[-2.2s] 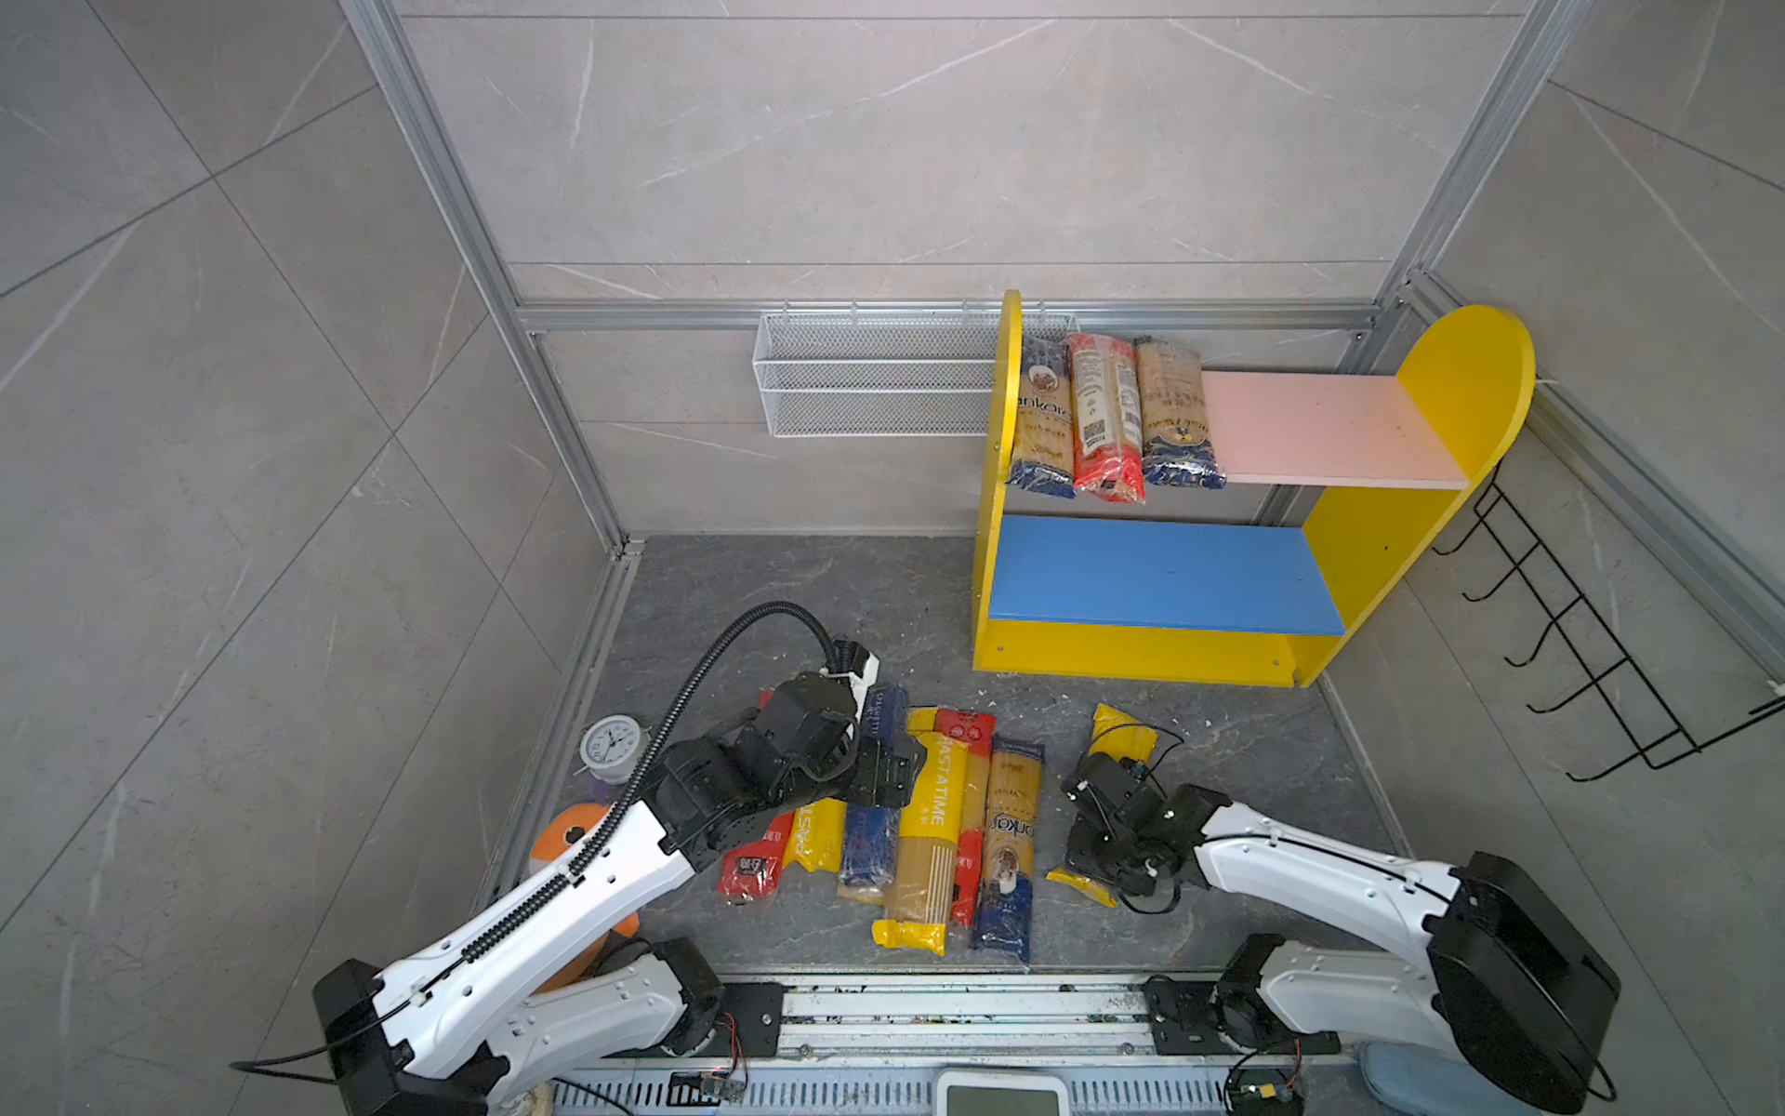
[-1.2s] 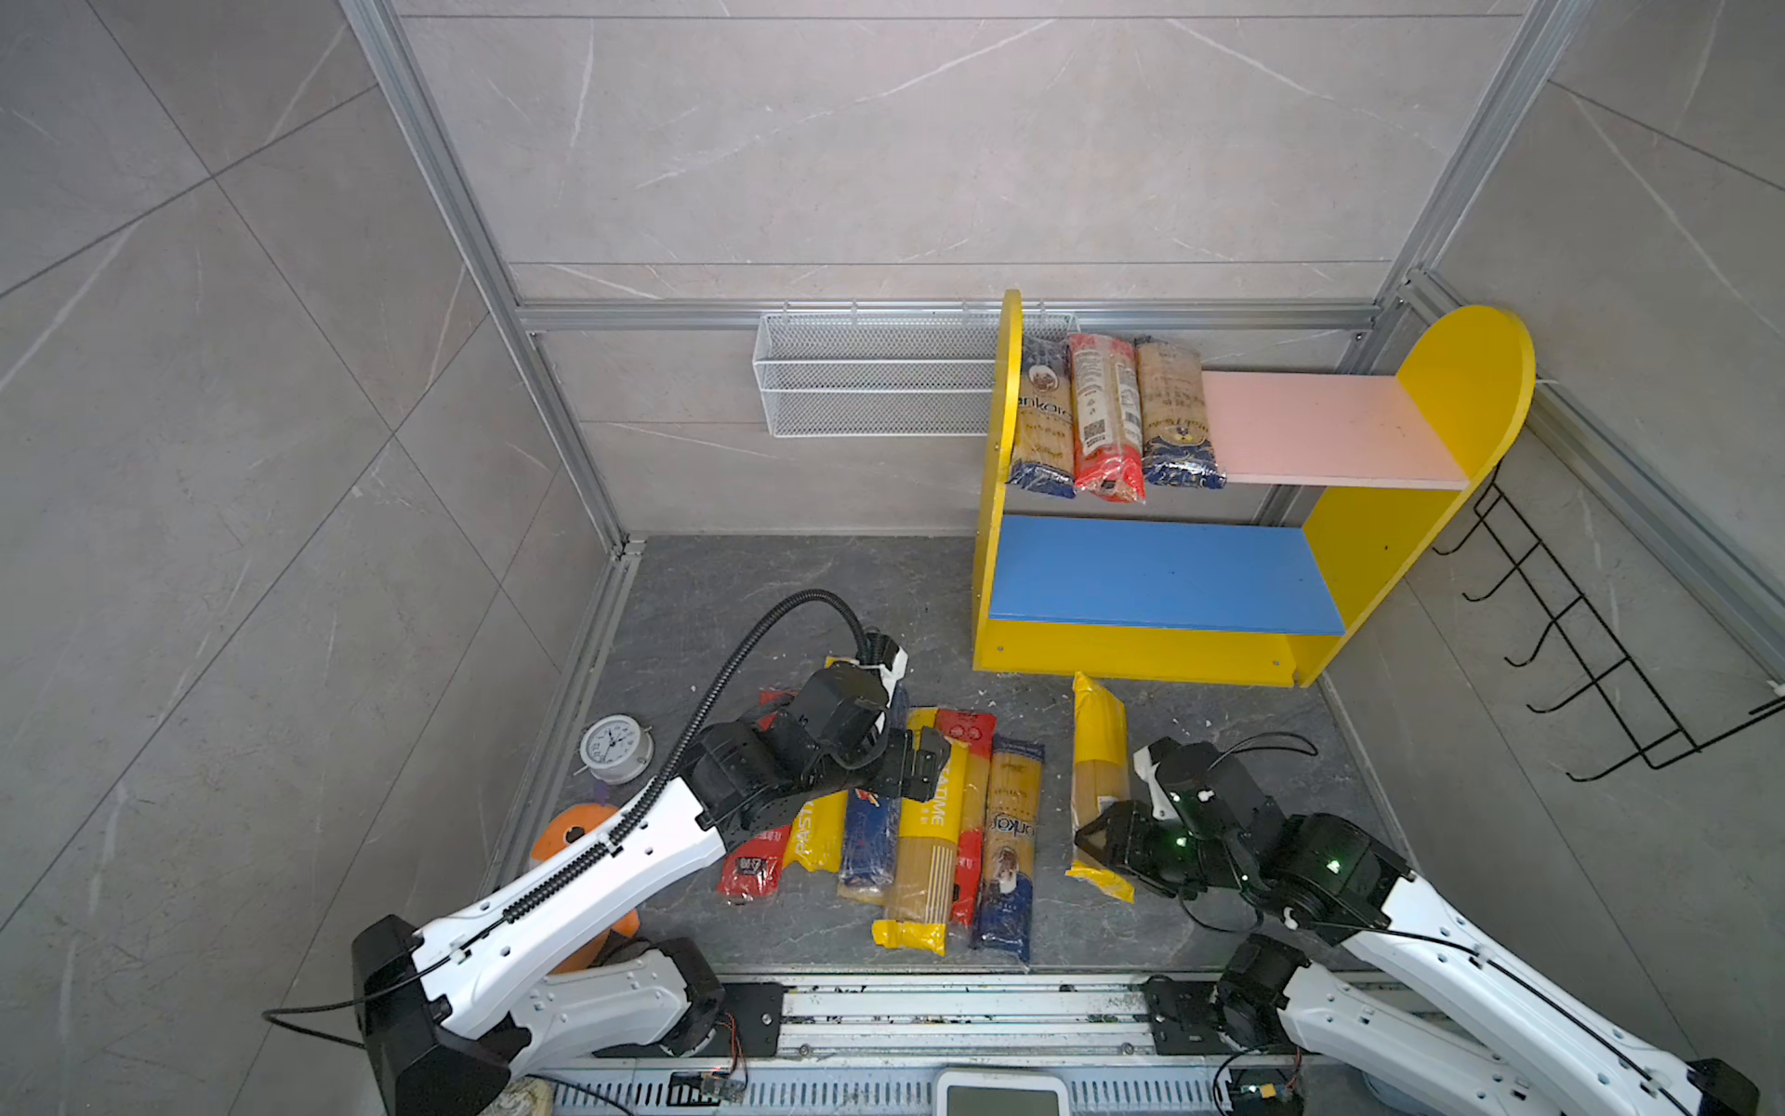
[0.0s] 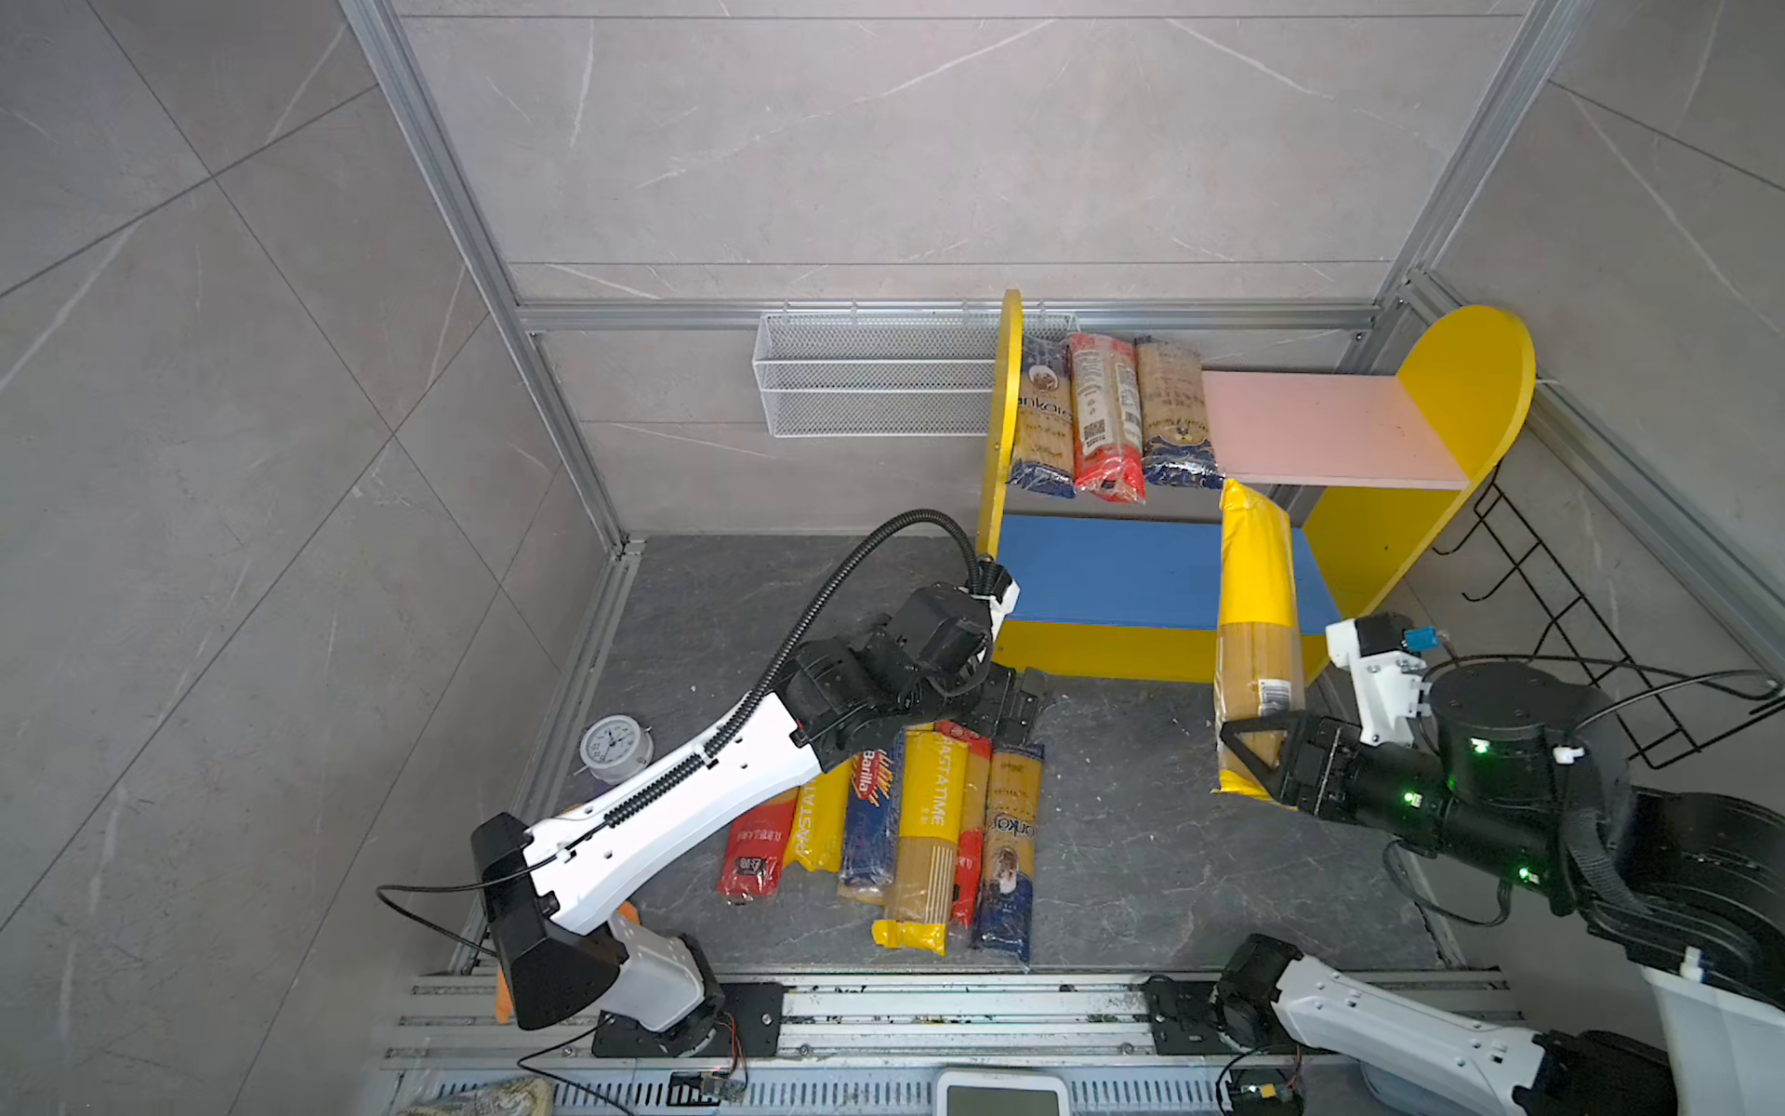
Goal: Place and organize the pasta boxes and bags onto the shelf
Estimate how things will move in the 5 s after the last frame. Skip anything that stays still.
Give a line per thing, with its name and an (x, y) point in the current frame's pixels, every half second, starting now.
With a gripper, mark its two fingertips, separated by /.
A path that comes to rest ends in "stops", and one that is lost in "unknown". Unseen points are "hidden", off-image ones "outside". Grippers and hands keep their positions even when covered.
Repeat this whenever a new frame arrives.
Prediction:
yellow pasta bag: (1258, 639) (1276, 532) (1293, 435) (1295, 388) (1282, 376) (1257, 388) (1243, 404) stops
robot's left gripper: (975, 658)/(1052, 686) (988, 632)/(1064, 667) (964, 600)/(1038, 631) (928, 584)/(999, 608) (924, 563)/(994, 582) (914, 560)/(984, 577) (911, 582)/(979, 596) (881, 604)/(952, 617) (848, 692)/(919, 702) (844, 778)/(920, 795) (832, 793)/(910, 807)
robot's right gripper: (1219, 727)/(1251, 735) (1213, 606)/(1254, 611) (1229, 512)/(1269, 523) (1270, 445)/(1301, 461) (1235, 427)/(1262, 442) (1230, 426)/(1258, 441) (1238, 400)/(1306, 433) (1271, 457)/(1350, 490) (1158, 621)/(1236, 637) (1007, 825)/(1086, 815) (985, 865)/(1060, 863)

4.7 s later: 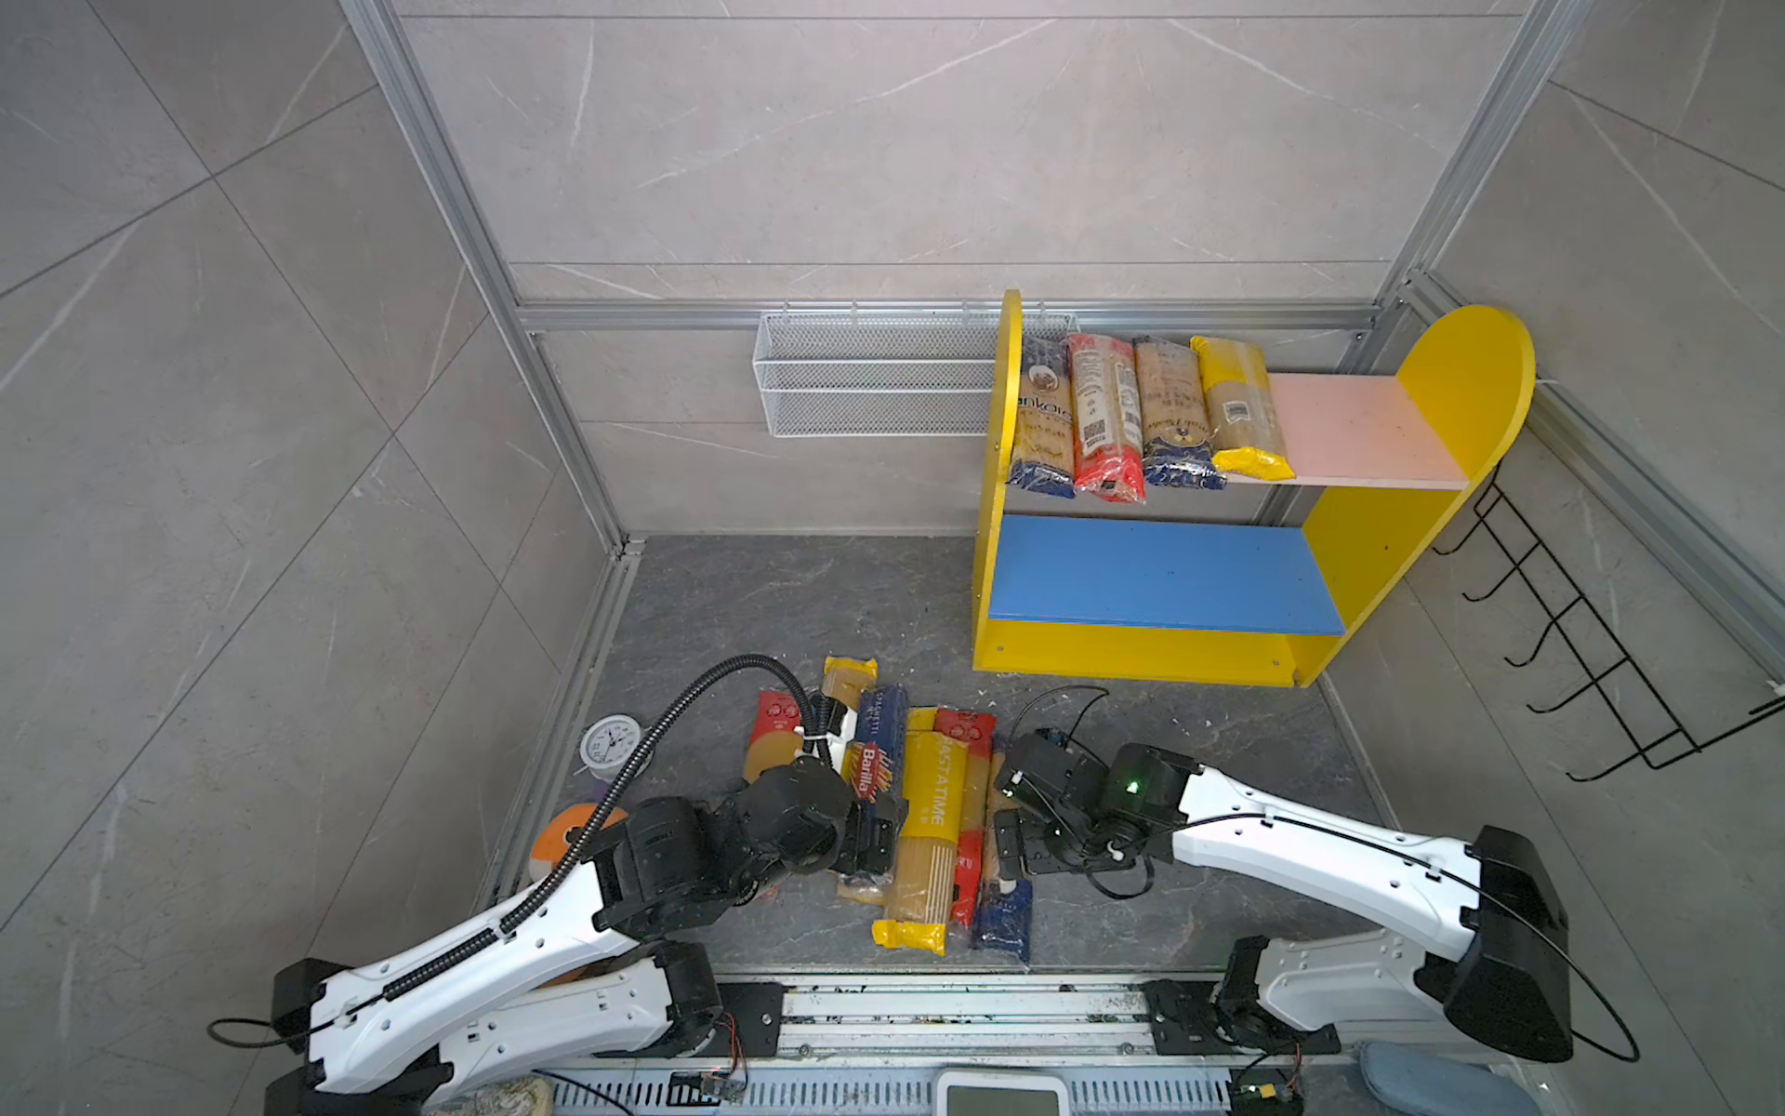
navy and gold pasta bag: (1010, 848) (1010, 848) (1012, 848) (1022, 846) (1030, 850) (1044, 807) (1122, 705) (1228, 580) (1306, 447) (1371, 383) (1368, 348)
robot's left gripper: (834, 790)/(911, 805) (833, 795)/(911, 809) (829, 790)/(908, 805) (836, 785)/(916, 803) (840, 772)/(920, 791) (857, 750)/(939, 773) (887, 706)/(970, 733) (913, 660)/(994, 686) (921, 606)/(1000, 630) (902, 577)/(977, 591) (895, 545)/(968, 553)
robot's right gripper: (1002, 855)/(1080, 848) (977, 875)/(1051, 873) (984, 901)/(1057, 898) (1010, 895)/(1044, 895) (1009, 896)/(1032, 898) (1019, 864)/(1042, 866) (1089, 775)/(1111, 776) (1186, 648)/(1216, 651) (1245, 510)/(1277, 518) (1329, 435)/(1363, 442) (1311, 406)/(1342, 411)

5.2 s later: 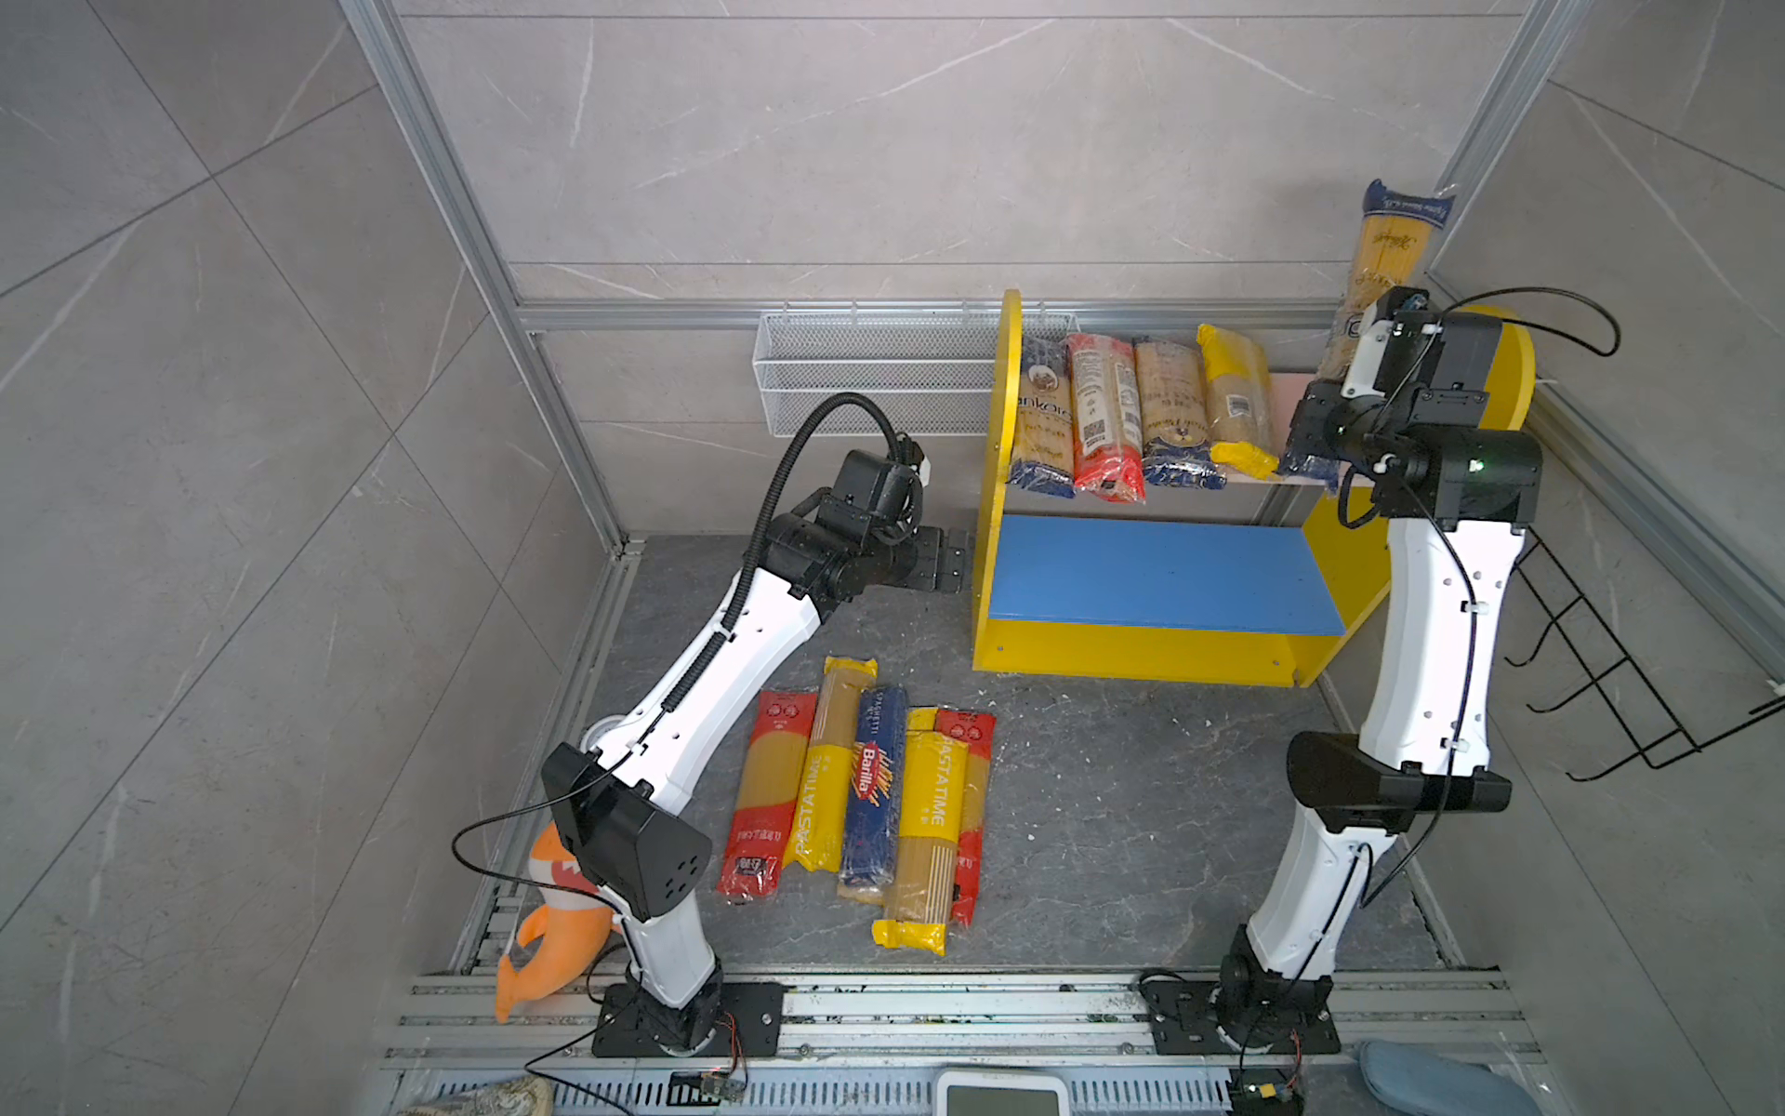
navy and gold pasta bag: (1367, 335) (1354, 349) (1316, 415) stops
robot's left gripper: (891, 542)/(964, 548) (887, 540)/(958, 545) (886, 557)/(956, 562) (880, 555)/(951, 560) (855, 590)/(927, 597) (804, 657)/(879, 656) (763, 718)/(837, 710) (736, 742)/(811, 734) (680, 772)/(761, 756) (652, 765)/(738, 746) (645, 769)/(731, 749)
robot's right gripper: (1306, 405)/(1337, 409) (1306, 407)/(1338, 411) (1286, 410)/(1342, 418) (1307, 393)/(1386, 406) (1273, 444)/(1354, 454) (1116, 596)/(1187, 596) (981, 760)/(1047, 752) (851, 829)/(916, 808) (850, 846)/(911, 821) (841, 846)/(902, 820) (830, 848)/(891, 822)

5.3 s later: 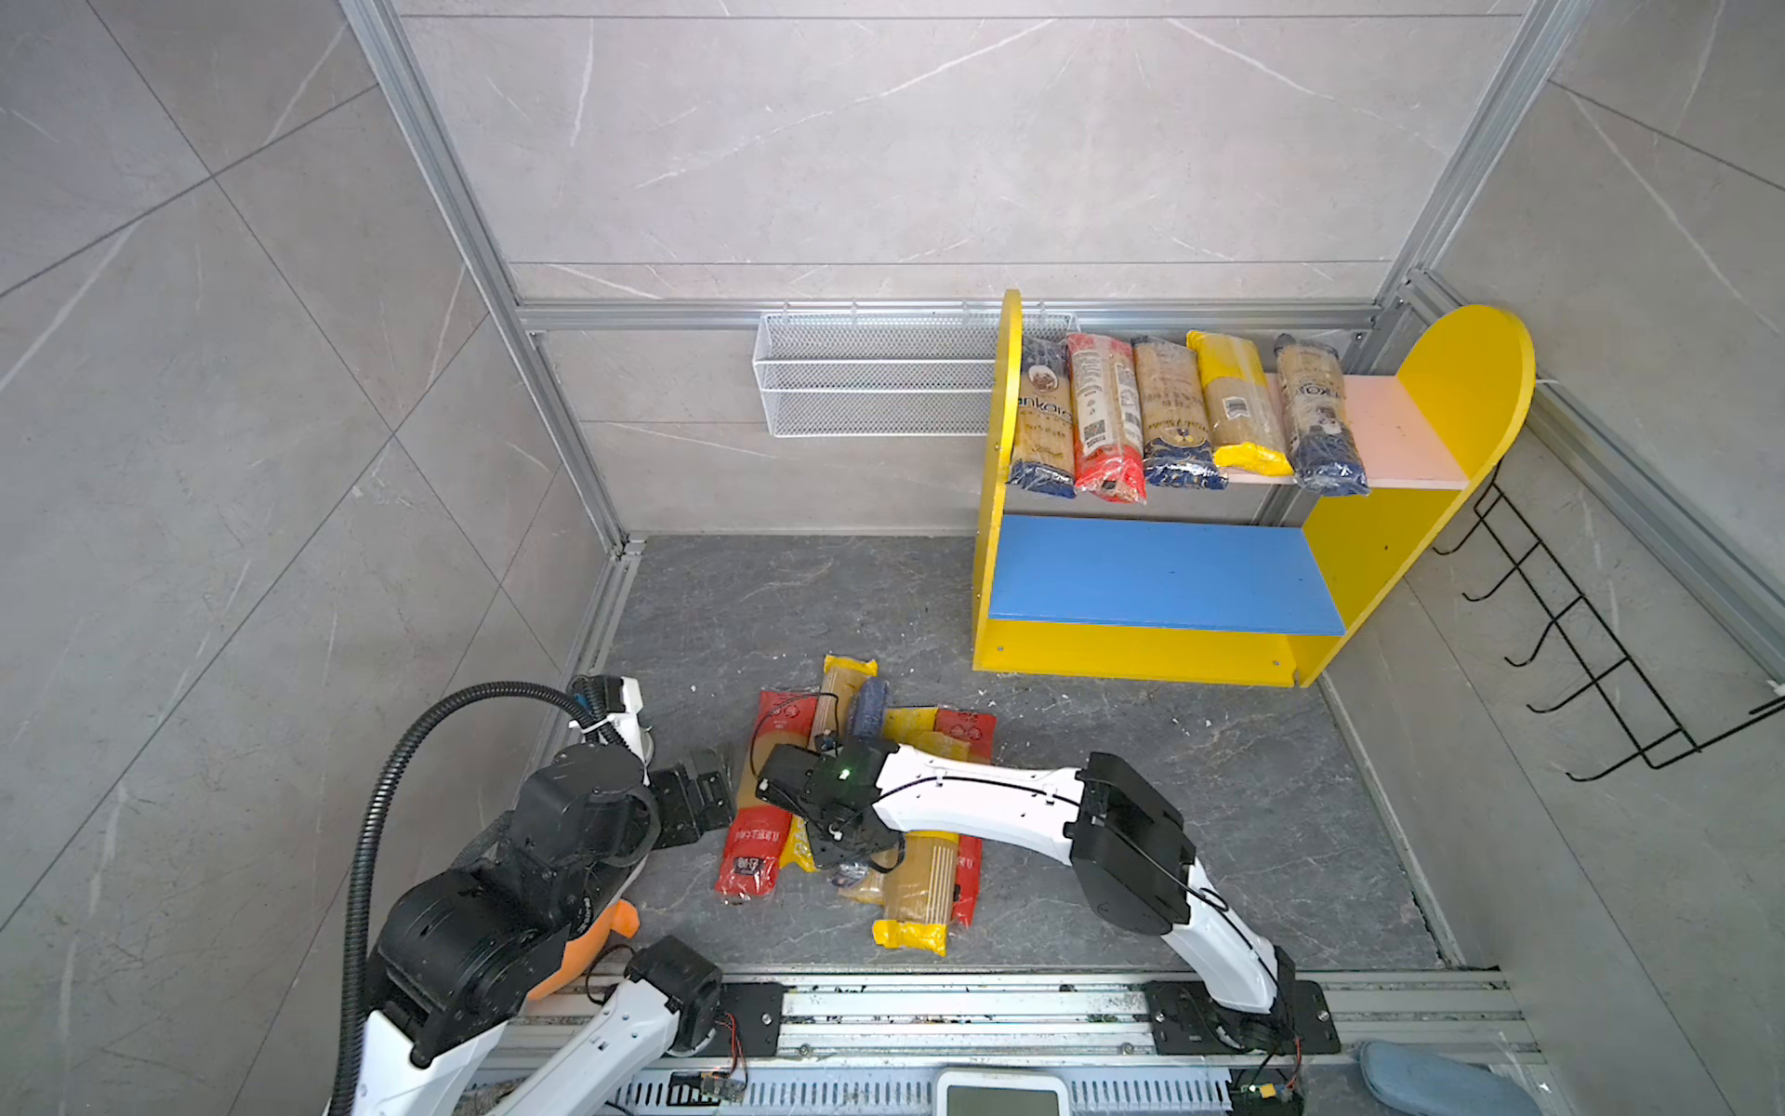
blue Barilla pasta bag: (862, 790) (887, 792) (965, 697) (1128, 554) (1279, 447) (1406, 354) (1422, 338) (1397, 369) (1386, 402) stops
robot's left gripper: (642, 772)/(728, 751) (642, 768)/(729, 749) (686, 724)/(772, 709) (750, 654)/(832, 646) (793, 593)/(873, 589) (844, 542)/(921, 542) (862, 505)/(938, 505) stops
robot's right gripper: (834, 848)/(868, 837) (888, 846)/(908, 841) (961, 766)/(983, 762) (1134, 601)/(1162, 600) (1259, 516)/(1291, 519) (1372, 447)/(1406, 449) (1392, 430)/(1422, 430) (1397, 436)/(1427, 436) (1395, 417)/(1461, 420) (1390, 423)/(1438, 429) (1390, 425)/(1414, 429)

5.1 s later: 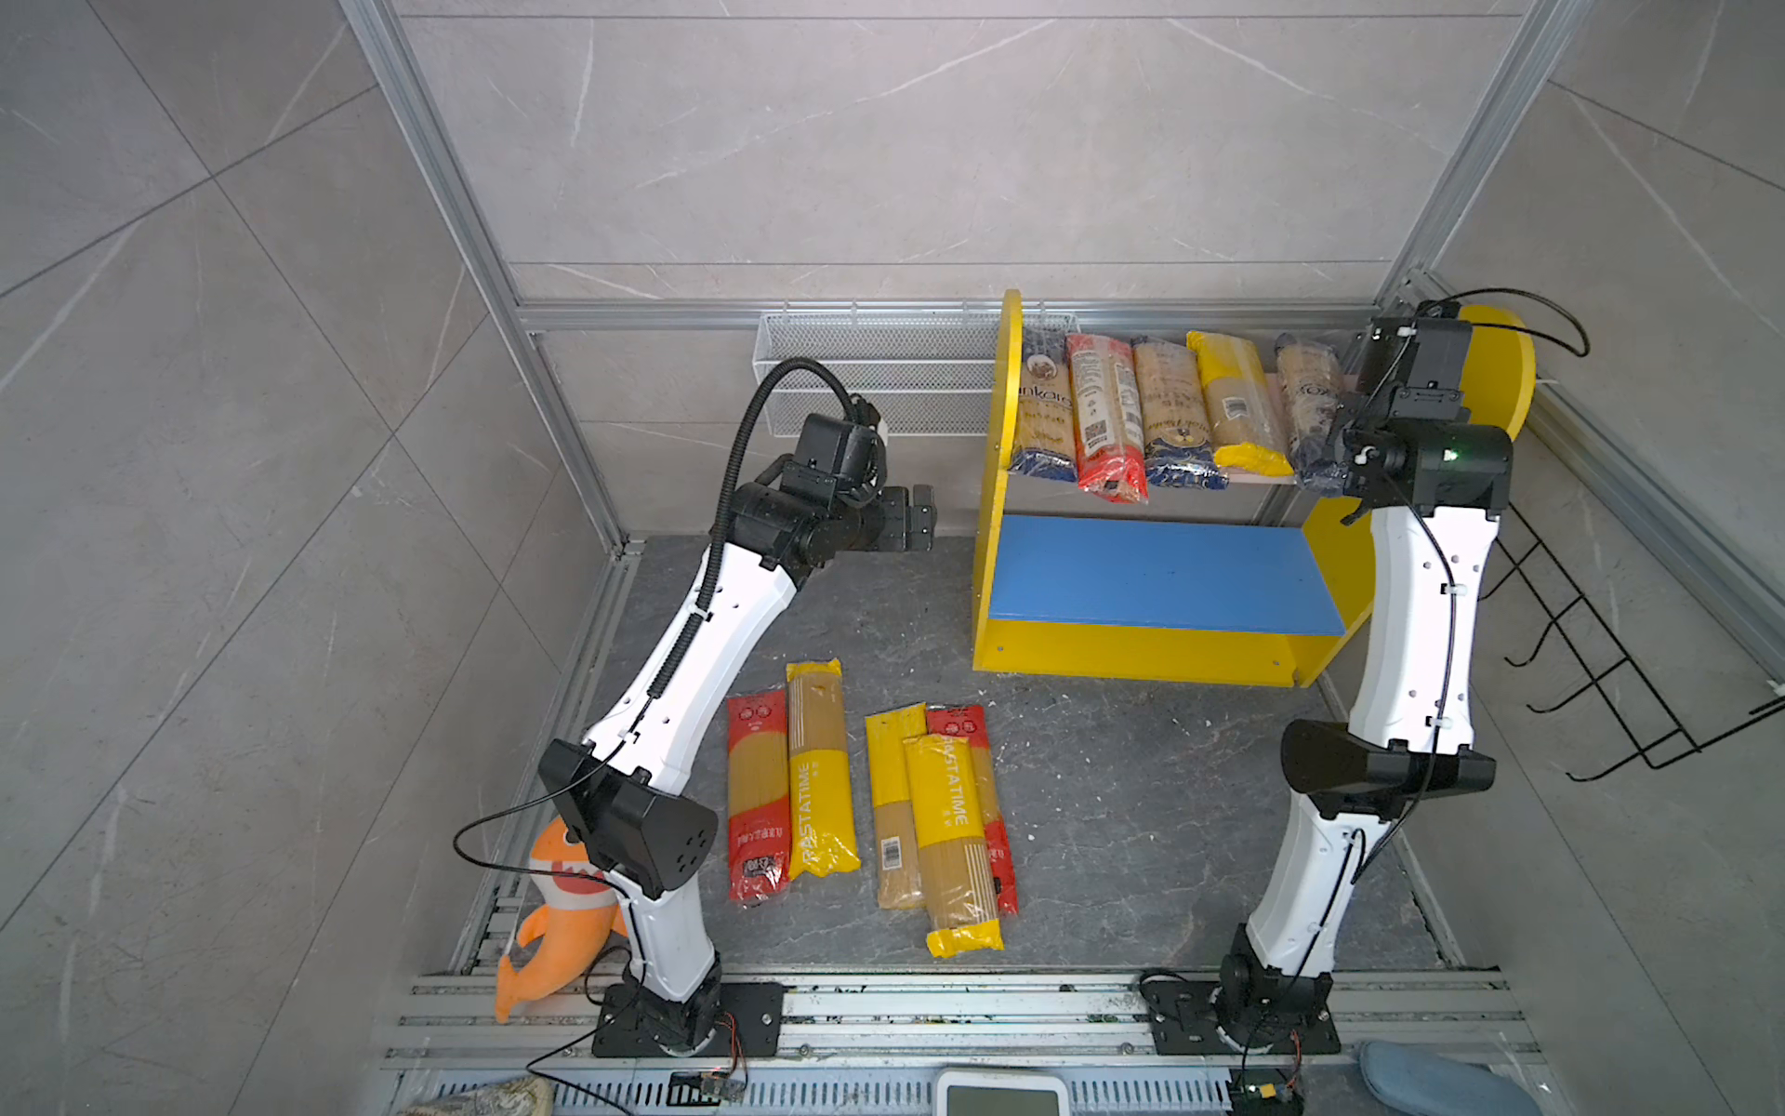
robot's right gripper: (1391, 424)/(1418, 428) (1379, 420)/(1423, 429) (1331, 410)/(1414, 426) (1302, 409)/(1399, 428) (1358, 442)/(1408, 457) (1407, 464)/(1450, 480) (1404, 454)/(1445, 470) (1374, 442)/(1438, 469) (1424, 413)/(1498, 448) (1421, 407)/(1501, 444) (1453, 429)/(1503, 451)

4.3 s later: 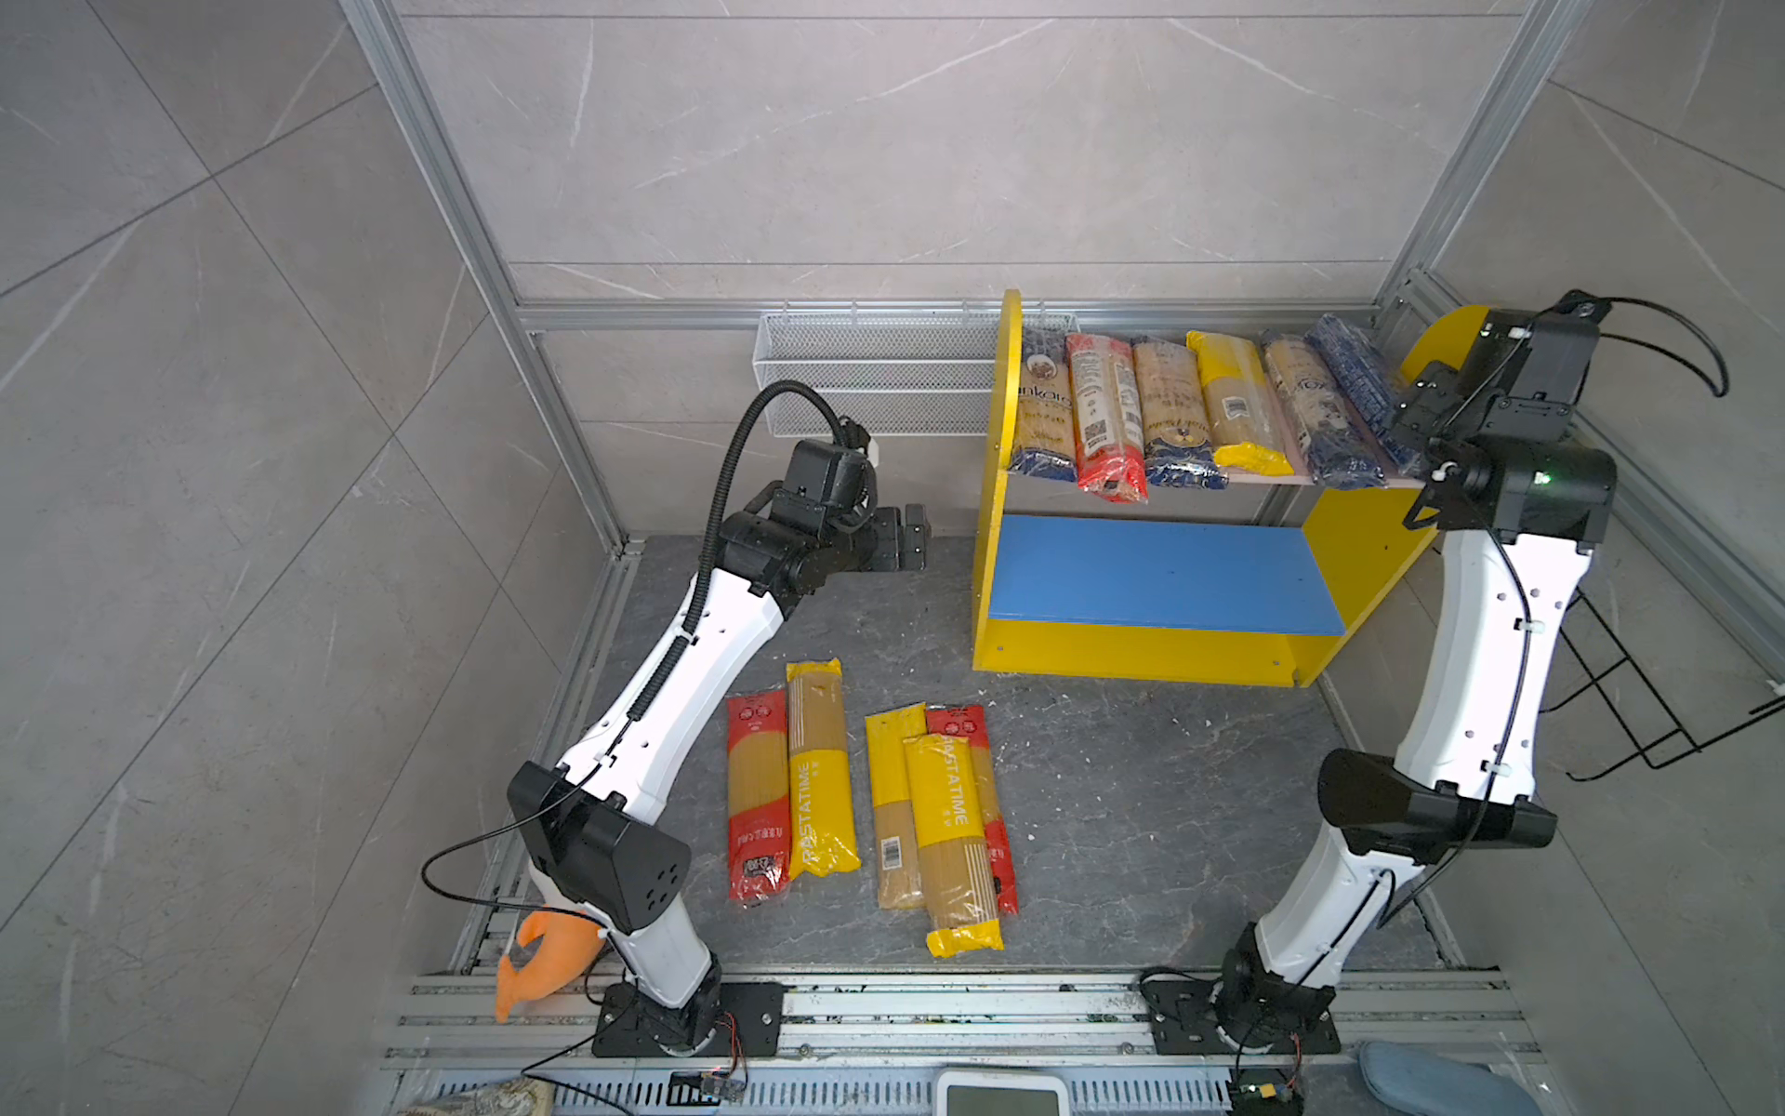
robot's left gripper: (849, 528)/(922, 525) (847, 513)/(920, 509) (848, 513)/(921, 510) (846, 513)/(919, 510) (847, 520)/(919, 518) (841, 532)/(913, 530) (841, 532)/(913, 530) (840, 531)/(913, 529) (837, 531)/(910, 529) (833, 544)/(906, 541) (823, 561)/(896, 557)
robot's right gripper: (1434, 394)/(1515, 432) (1434, 423)/(1500, 453) (1453, 436)/(1501, 456) (1383, 430)/(1446, 451) (1414, 440)/(1504, 471) (1418, 445)/(1493, 474) (1413, 457)/(1442, 469) (1361, 442)/(1387, 452) (1380, 457)/(1399, 464) (1388, 440)/(1458, 467) (1364, 376)/(1438, 407)

